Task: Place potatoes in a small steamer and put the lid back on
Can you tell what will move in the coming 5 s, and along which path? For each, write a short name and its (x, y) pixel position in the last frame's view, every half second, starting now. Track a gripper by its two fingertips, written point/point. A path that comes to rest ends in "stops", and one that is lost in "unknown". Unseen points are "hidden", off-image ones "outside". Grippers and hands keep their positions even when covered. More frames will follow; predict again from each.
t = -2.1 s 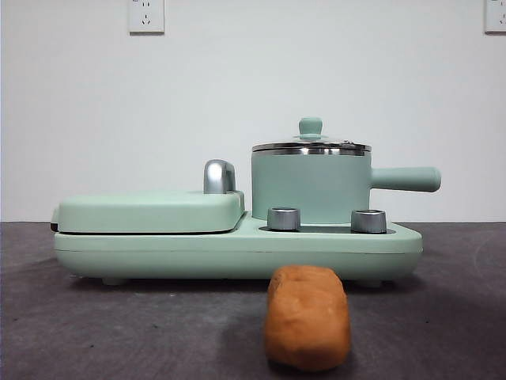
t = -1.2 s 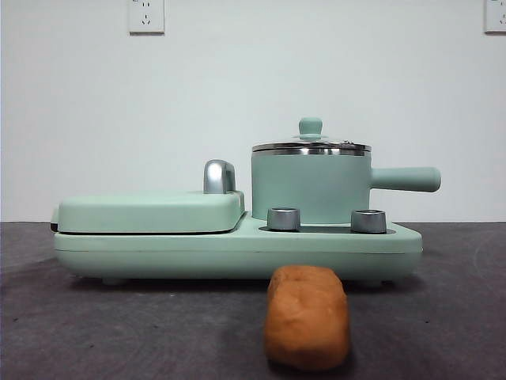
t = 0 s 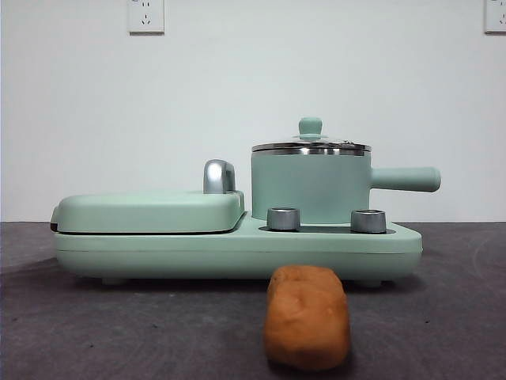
glass lid with green knob: (311, 140) (311, 140) (311, 140) (311, 140) (311, 140) (311, 140) (311, 140) (311, 140) (298, 95) (231, 60) (176, 39)
left gripper: outside (31, 7)/(57, 0) (101, 31)/(134, 1) (204, 61)/(241, 16) (267, 96)/(307, 73) (291, 133)/(330, 120) (297, 133)/(327, 126) (303, 132)/(323, 129) (288, 81)/(308, 76) (221, 44)/(242, 39) (167, 22)/(188, 17)
right gripper: outside outside outside outside outside outside outside outside outside (332, 35)/(411, 94) (260, 182)/(361, 213)

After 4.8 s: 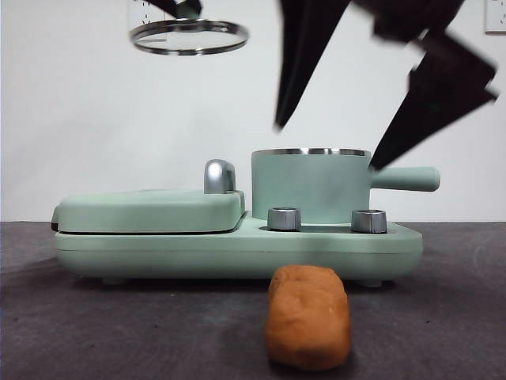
glass lid with green knob: (189, 35) (156, 46) (156, 46) (156, 46) (156, 46) (156, 46) (159, 45) (159, 46) (160, 47) (175, 44) (208, 39)
orange-brown potato: (307, 318) (307, 318) (302, 317) (290, 251) (299, 128) (315, 95) (324, 148) hidden hidden hidden hidden
left gripper: (179, 17)/(200, 12) (146, 29)/(168, 26) (146, 29)/(168, 26) (146, 29)/(168, 26) (146, 29)/(168, 26) (147, 29)/(169, 26) (149, 29)/(171, 26) (149, 29)/(172, 26) (150, 30)/(172, 27) (165, 26)/(188, 24) (196, 20)/(219, 16)
right gripper: (278, 129)/(372, 169) (230, 270)/(342, 285) (252, 311)/(331, 302) (252, 260)/(316, 246) (270, 132)/(321, 127) (294, 98)/(334, 95) (303, 150)/(337, 148) (306, 165)/(338, 164) (287, 144)/(341, 150) (295, 95)/(353, 108) outside

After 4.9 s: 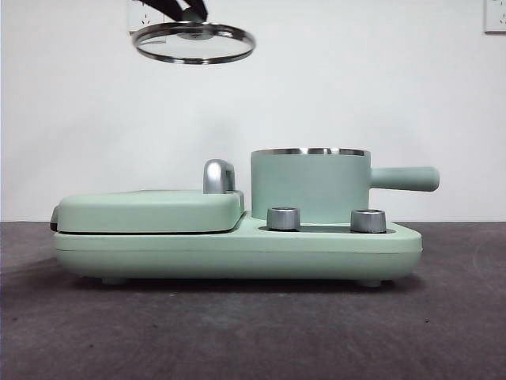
glass lid with green knob: (194, 41) (242, 32) (280, 79) (307, 119) (310, 135) (311, 139) stops
left gripper: (183, 22)/(206, 19) (230, 14)/(254, 9) (270, 63)/(291, 58) (298, 106)/(318, 102) (301, 122)/(320, 119) (302, 128)/(321, 124) (293, 135)/(327, 128) outside outside outside outside

